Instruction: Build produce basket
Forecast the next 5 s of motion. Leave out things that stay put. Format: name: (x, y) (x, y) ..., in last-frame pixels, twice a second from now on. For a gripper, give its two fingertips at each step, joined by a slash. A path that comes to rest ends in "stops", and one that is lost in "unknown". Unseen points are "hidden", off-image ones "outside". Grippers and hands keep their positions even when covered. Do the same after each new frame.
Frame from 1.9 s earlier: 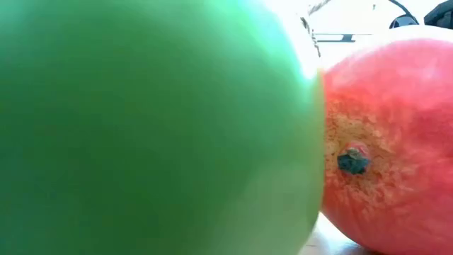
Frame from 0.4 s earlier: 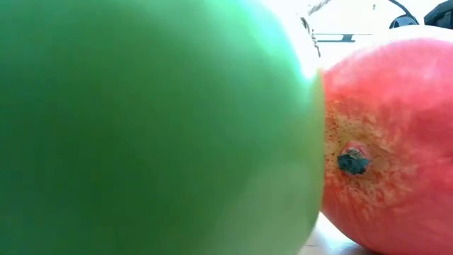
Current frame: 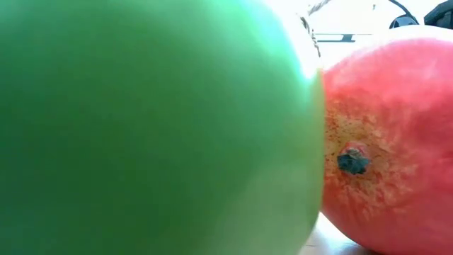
robot's right gripper: (343, 62)/(339, 93) (346, 41)/(338, 77) outside/(344, 34) outside/(347, 27) outside/(347, 22) outside/(349, 20) outside/(335, 20) outside outside outside/(369, 5) outside/(402, 33)

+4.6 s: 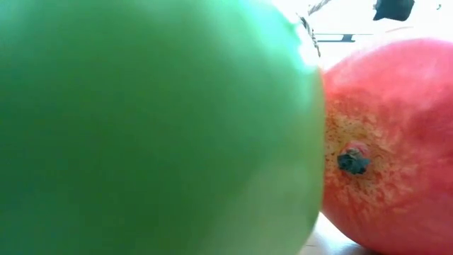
robot's right gripper: outside/(376, 19) outside/(413, 41) outside outside outside outside outside outside outside outside (444, 110)/(435, 106)

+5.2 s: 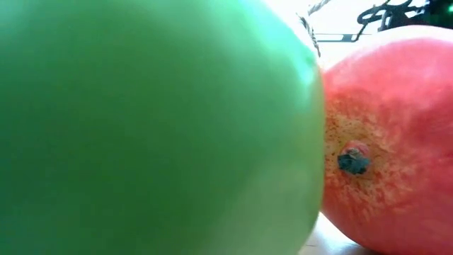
robot's right gripper: (420, 102)/(414, 98) (393, 92)/(392, 91) (354, 74)/(358, 82) outside/(303, 10) outside outside outside outside outside outside outside

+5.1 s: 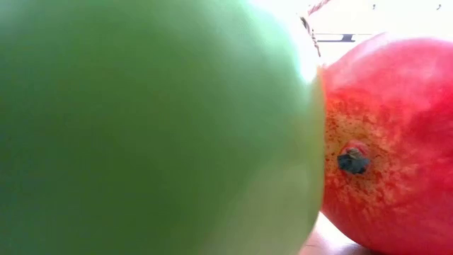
robot's right gripper: outside outside outside outside outside outside outside outside (215, 32)/(215, 38) (210, 81)/(209, 79) (211, 105)/(207, 104)

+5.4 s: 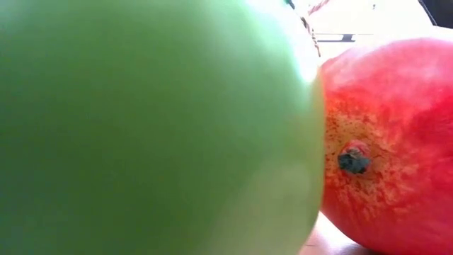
robot's right gripper: (212, 104)/(208, 106) (213, 81)/(209, 86) (252, 26)/(250, 40) (295, 31)/(295, 41) (314, 85)/(323, 90) (338, 119)/(353, 119) (339, 139)/(354, 137) (346, 158)/(358, 155) (345, 163)/(355, 160) (332, 148)/(345, 152) (306, 94)/(318, 108)

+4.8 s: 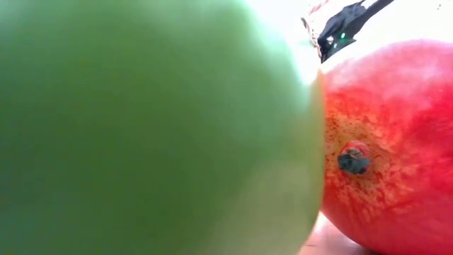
robot's right gripper: (313, 114)/(326, 124) (290, 44)/(297, 68) outside outside outside outside outside outside (223, 2)/outside (210, 2)/(215, 18) (223, 9)/(244, 38)

